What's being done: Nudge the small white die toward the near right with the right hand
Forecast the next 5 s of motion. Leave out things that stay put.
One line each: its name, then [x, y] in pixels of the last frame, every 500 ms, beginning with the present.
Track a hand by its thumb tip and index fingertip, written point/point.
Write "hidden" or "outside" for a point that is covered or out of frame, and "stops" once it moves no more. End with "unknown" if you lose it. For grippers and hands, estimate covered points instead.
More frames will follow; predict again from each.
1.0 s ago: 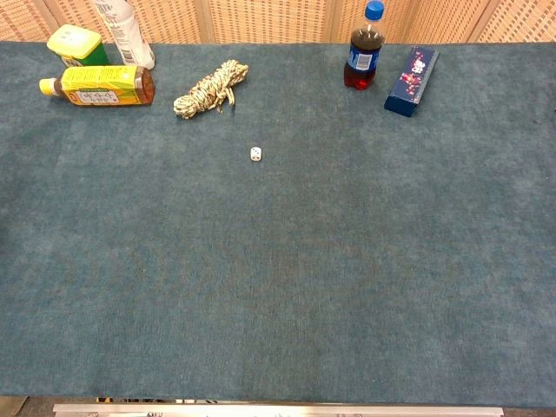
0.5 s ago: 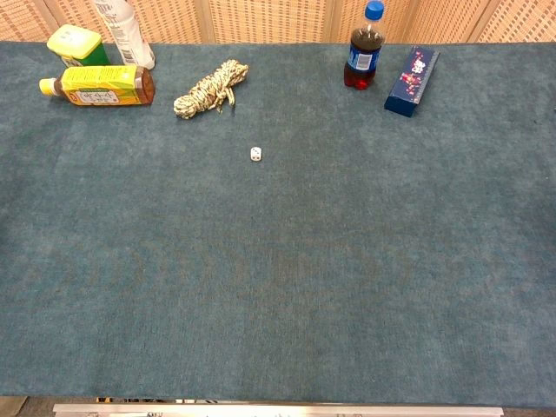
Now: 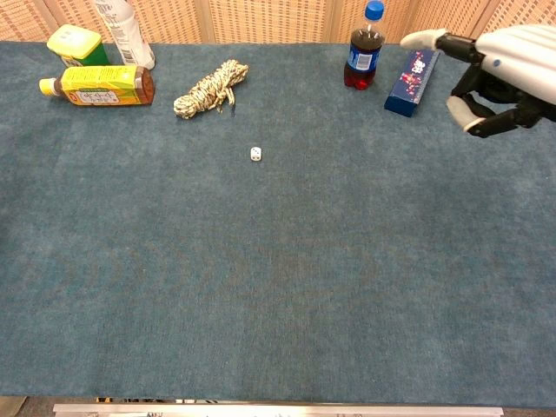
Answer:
small white die: [255, 154] [255, 154] [255, 154] [255, 154] [255, 154] [256, 155] [258, 162] [262, 173] [263, 174] [269, 175] [281, 181]
right robot hand: [451, 101]/[402, 43] [350, 96]/[304, 73] [302, 117]/[273, 112] [282, 125]/[259, 125] [274, 138]/[255, 138] [272, 147]/[255, 148] [274, 156]/[257, 154] [275, 166]/[255, 167] [275, 167]/[255, 168] [282, 170]/[261, 171] [300, 173]/[277, 175]

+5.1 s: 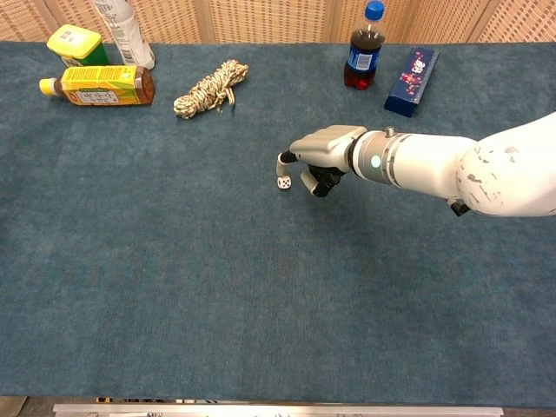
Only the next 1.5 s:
right robot hand: [304, 174]/[281, 175] [315, 162]/[289, 160] [416, 135]/[389, 99] [554, 115]/[552, 65]

